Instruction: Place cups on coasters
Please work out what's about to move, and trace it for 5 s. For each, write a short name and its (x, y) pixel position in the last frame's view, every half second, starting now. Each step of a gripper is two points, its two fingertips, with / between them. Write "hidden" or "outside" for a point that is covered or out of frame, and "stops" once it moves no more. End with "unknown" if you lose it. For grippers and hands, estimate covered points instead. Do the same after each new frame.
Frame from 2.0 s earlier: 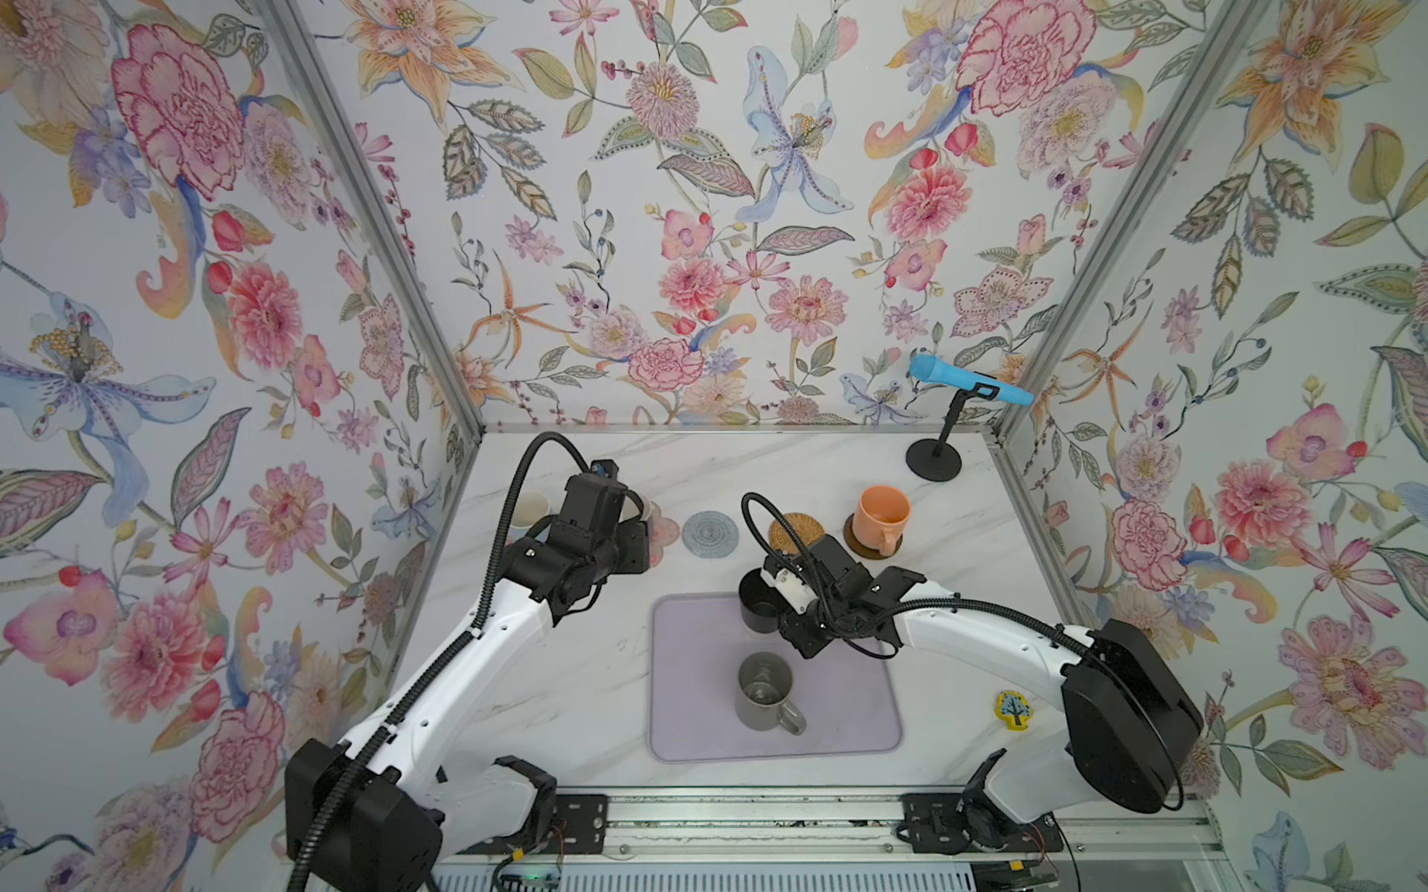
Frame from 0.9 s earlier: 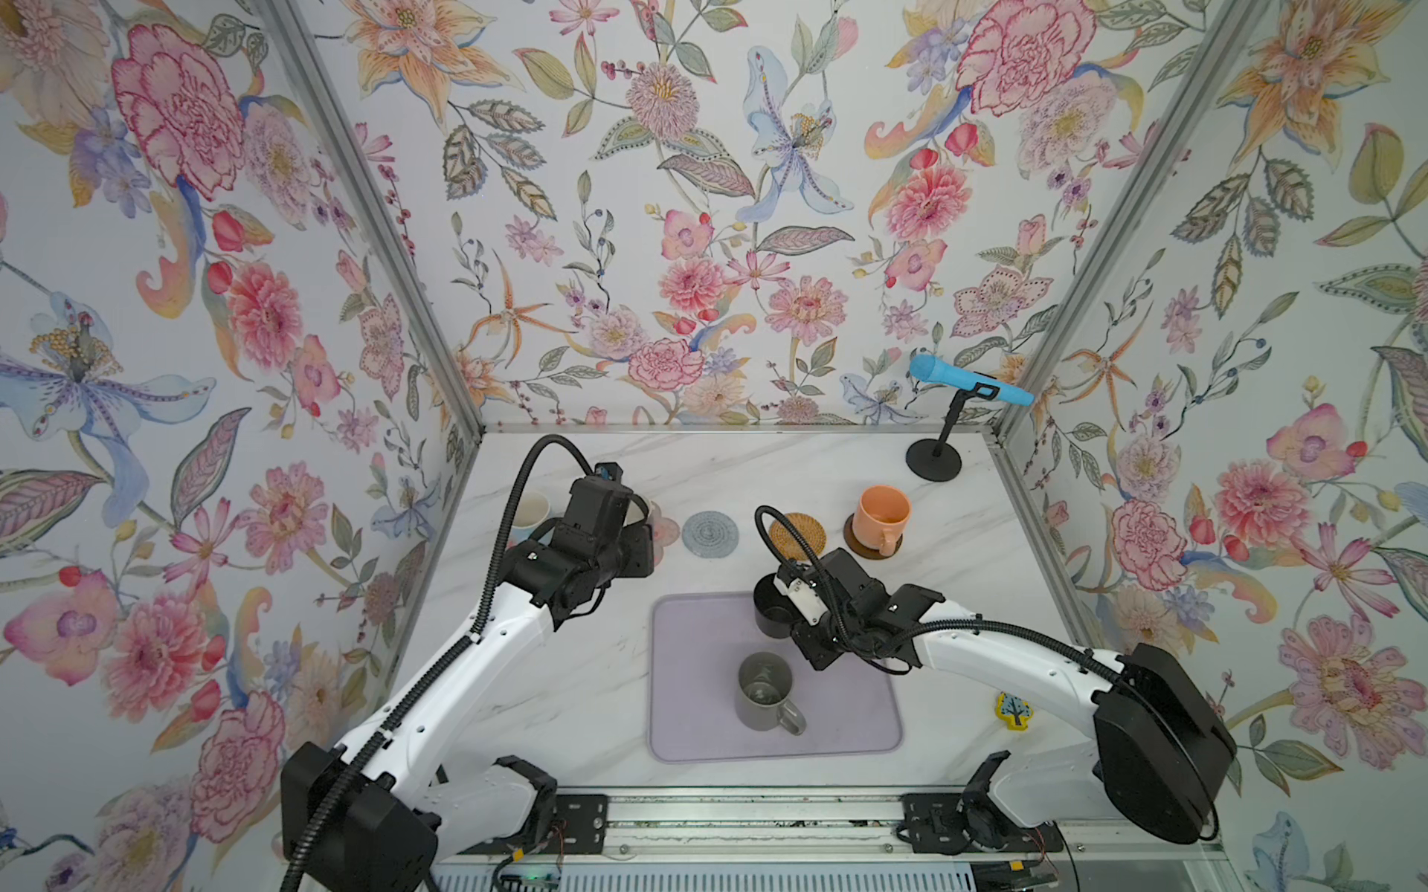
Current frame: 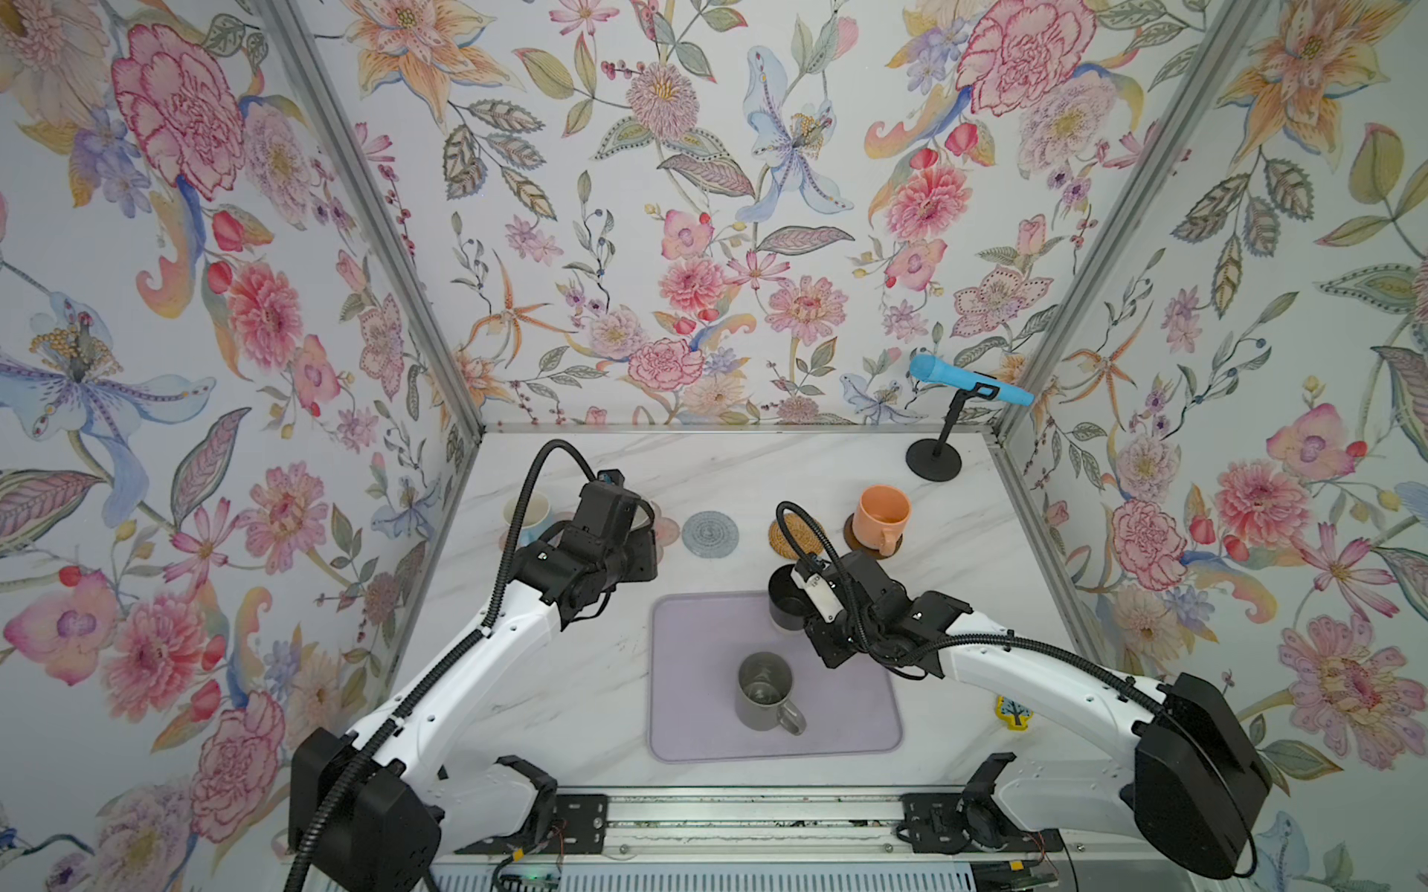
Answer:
black mug: (792, 598) (806, 584) (813, 570) (813, 552) (810, 533) (806, 526) (806, 511) stops
right gripper: (806, 627)/(814, 620) (817, 615)/(826, 611) (822, 601)/(831, 596) (821, 583)/(830, 579) (817, 562)/(826, 560) (812, 553)/(821, 551) (808, 537)/(817, 535) stops

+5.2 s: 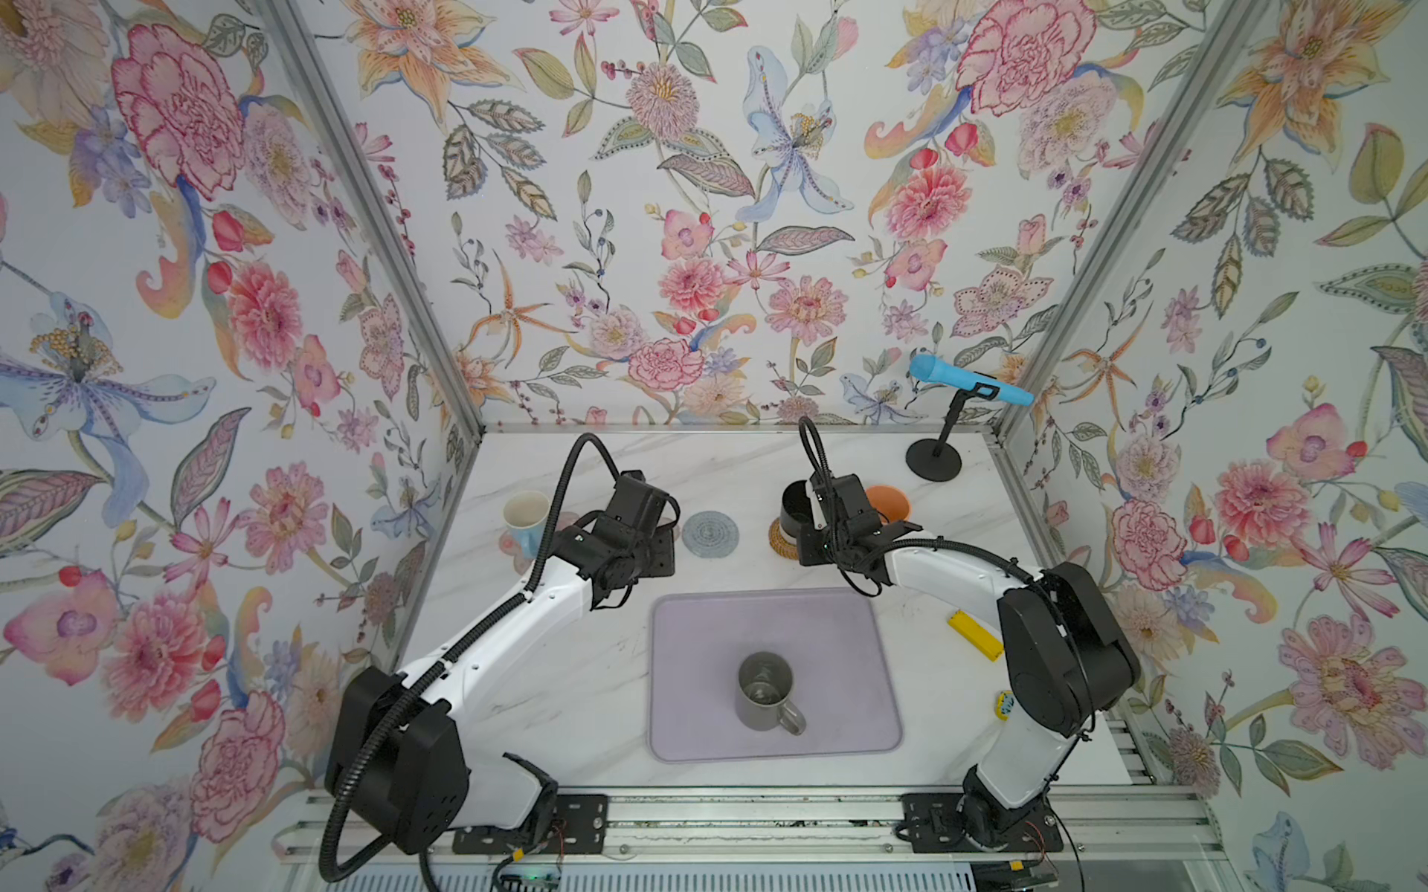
right gripper: (806, 537)/(814, 535) (803, 542)/(812, 540) (802, 540)/(812, 538) (802, 539)/(812, 536) (801, 538)/(813, 535) (802, 540)/(818, 533) (803, 542)/(822, 531) (804, 559)/(827, 547) (807, 580)/(832, 569) (813, 605)/(841, 594) (820, 627)/(849, 618)

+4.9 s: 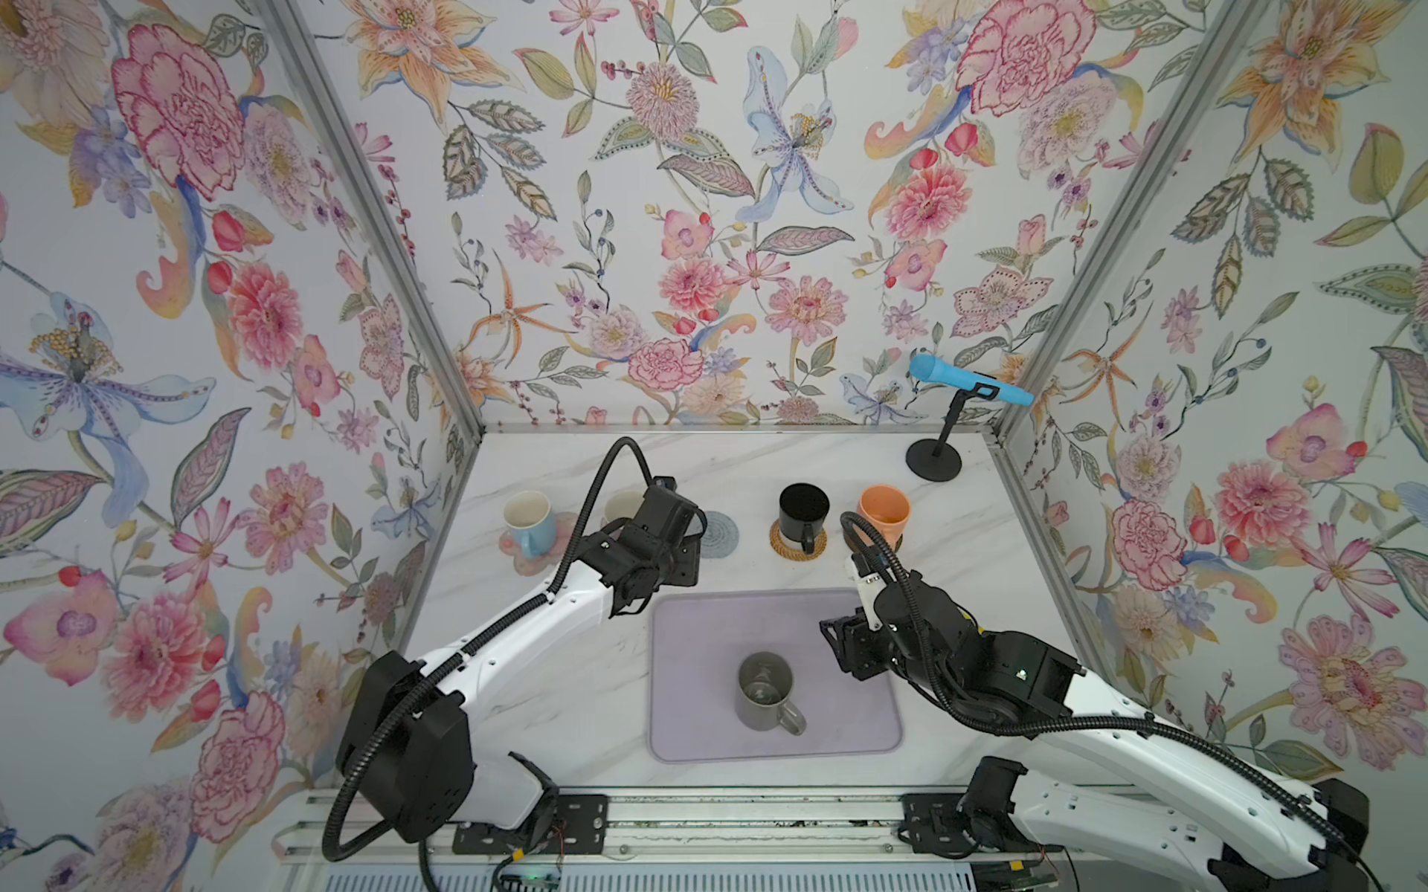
gray mug: (768, 691) (768, 691) (768, 691) (768, 691) (768, 691) (768, 691) (767, 691) (766, 690) (766, 686) (772, 673) (776, 660)
left gripper: (674, 555)/(692, 560) (684, 558)/(702, 562) (688, 562)/(706, 567) (679, 575)/(697, 579) (674, 582)/(692, 586) (672, 586)/(689, 591) (668, 588)/(686, 593) (665, 590)/(683, 594) stops
right gripper: (819, 624)/(848, 615) (822, 645)/(849, 636) (808, 691)/(834, 679) (797, 720)/(819, 704) (788, 727)/(808, 711) (788, 727)/(808, 711) (785, 725)/(802, 712) (783, 722)/(797, 713) (782, 718)/(793, 711) (786, 706)/(797, 699) (789, 693)/(801, 686)

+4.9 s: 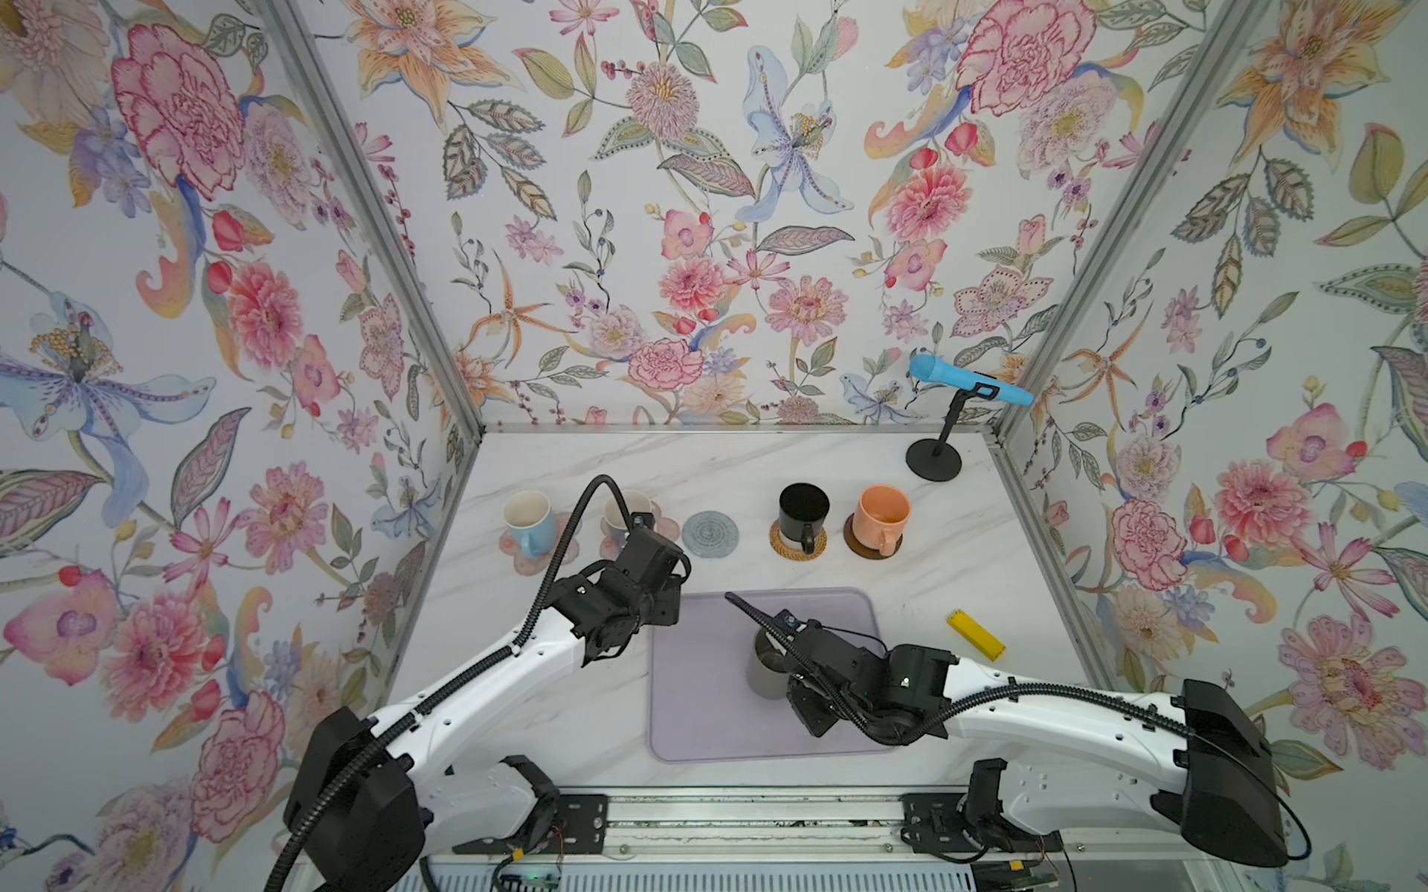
gray mug: (776, 662) (774, 649) (769, 624) (755, 606) (743, 587) (739, 561) (734, 535) (716, 524) stops
left gripper: (656, 591)/(674, 595) (663, 591)/(681, 598) (675, 576)/(693, 585) (685, 564)/(703, 573) (679, 566)/(696, 575) (668, 572)/(686, 581) (658, 578)/(676, 586) (647, 573)/(665, 582) stops
right gripper: (790, 696)/(801, 689) (788, 682)/(799, 676) (782, 657)/(793, 650) (767, 637)/(778, 630) (753, 618)/(764, 612) (745, 592)/(756, 587) (736, 566)/(747, 562) (716, 551)/(727, 546) (707, 540)/(718, 535) stops

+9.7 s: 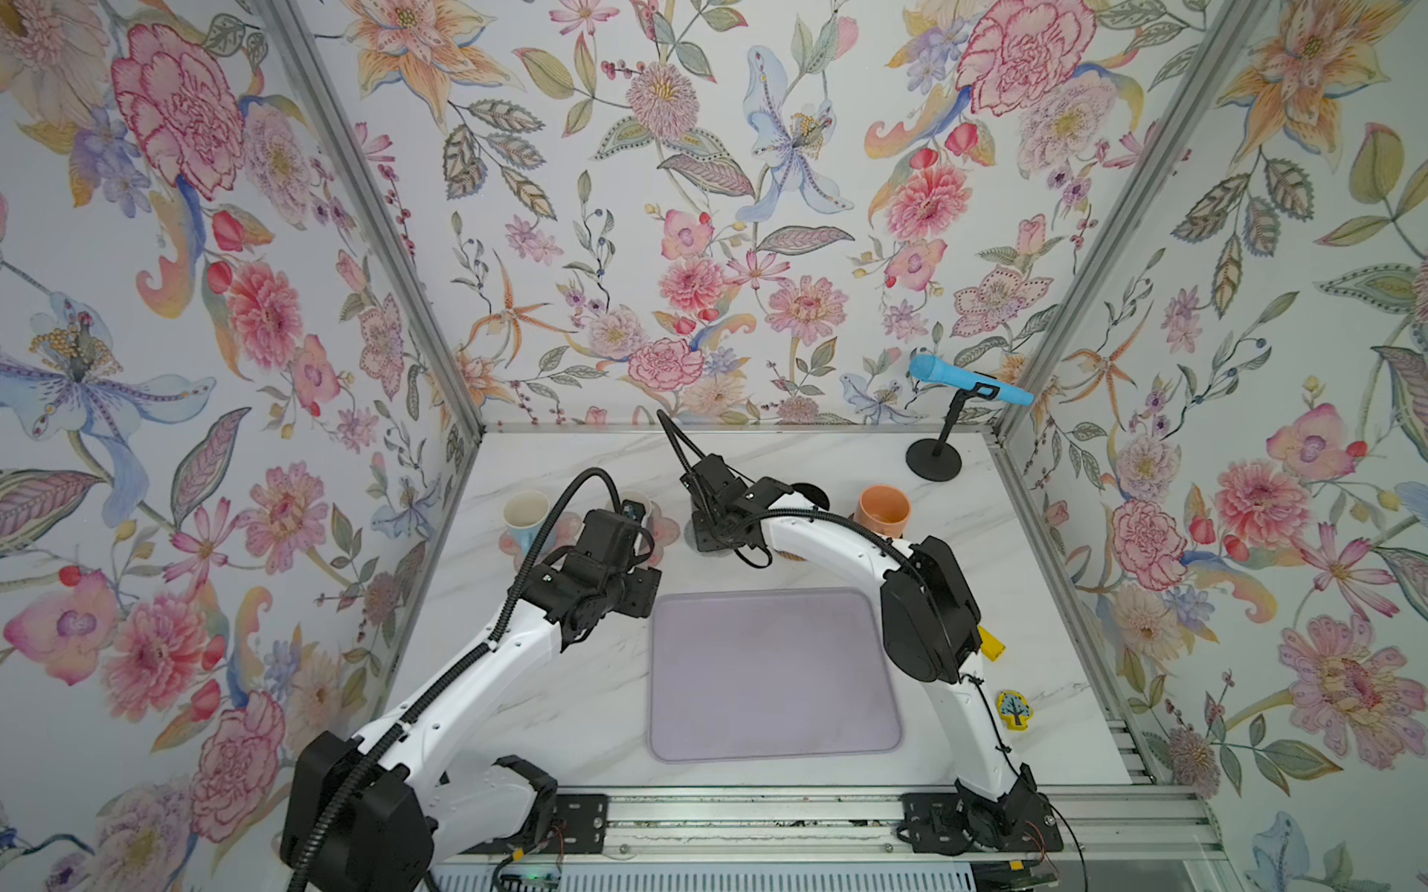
left gripper: (636, 578)/(654, 584) (636, 578)/(654, 584) (634, 578)/(652, 584) (634, 577)/(651, 584) (634, 576)/(651, 583) (629, 573)/(647, 580) (616, 565)/(638, 569) (550, 563)/(610, 556) (467, 612)/(543, 580) (461, 606)/(533, 578) (482, 579)/(551, 564)
right gripper: (703, 535)/(714, 533) (708, 539)/(719, 536) (710, 538)/(723, 536) (712, 537)/(728, 534) (716, 536)/(735, 530) (736, 537)/(756, 526) (829, 545)/(843, 521) (918, 561)/(934, 527) (943, 585)/(963, 555) (939, 589)/(962, 560) (922, 566)/(963, 554)

